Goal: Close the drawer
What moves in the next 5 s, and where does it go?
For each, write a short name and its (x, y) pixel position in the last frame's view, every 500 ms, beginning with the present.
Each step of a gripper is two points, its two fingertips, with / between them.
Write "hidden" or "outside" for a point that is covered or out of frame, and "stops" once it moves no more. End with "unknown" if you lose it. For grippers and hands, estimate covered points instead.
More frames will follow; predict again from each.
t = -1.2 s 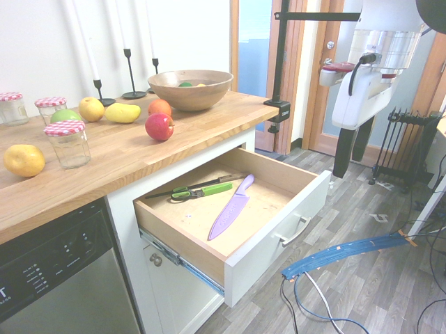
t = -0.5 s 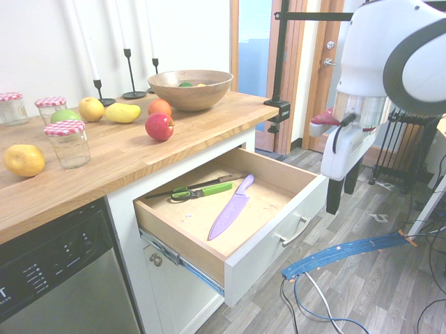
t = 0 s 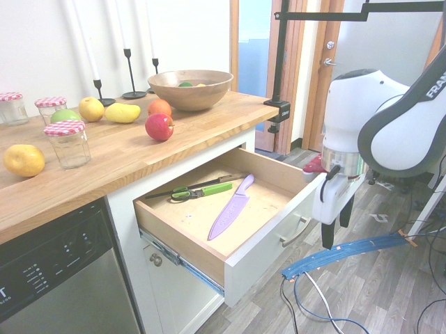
white wooden drawer: (236, 219) (236, 219) (236, 219) (236, 219) (236, 219) (236, 219) (228, 214) (218, 209) (208, 203) (200, 198) (197, 195)
robot gripper: (327, 248)/(344, 227) (319, 265)/(337, 242) (313, 271)/(331, 249) (313, 268)/(329, 248) (314, 265)/(326, 253) (313, 261)/(319, 257) (296, 249)/(299, 247) (274, 236)/(278, 234) (252, 224)/(255, 222) (232, 215)/(236, 214) (220, 206)/(223, 204)

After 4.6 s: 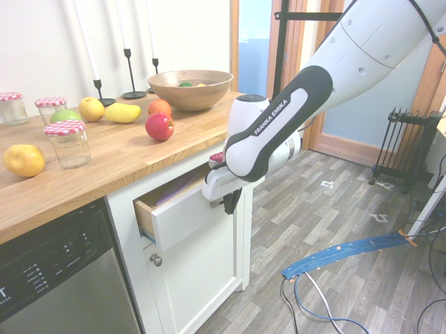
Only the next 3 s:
white wooden drawer: (199, 197) (196, 194) (195, 192) stops
robot gripper: (229, 214)/(232, 212) (218, 204)/(221, 202) (214, 199)/(217, 197) (209, 194)/(212, 192) (227, 189)/(231, 187) (252, 183)/(256, 182) (266, 180)/(270, 180)

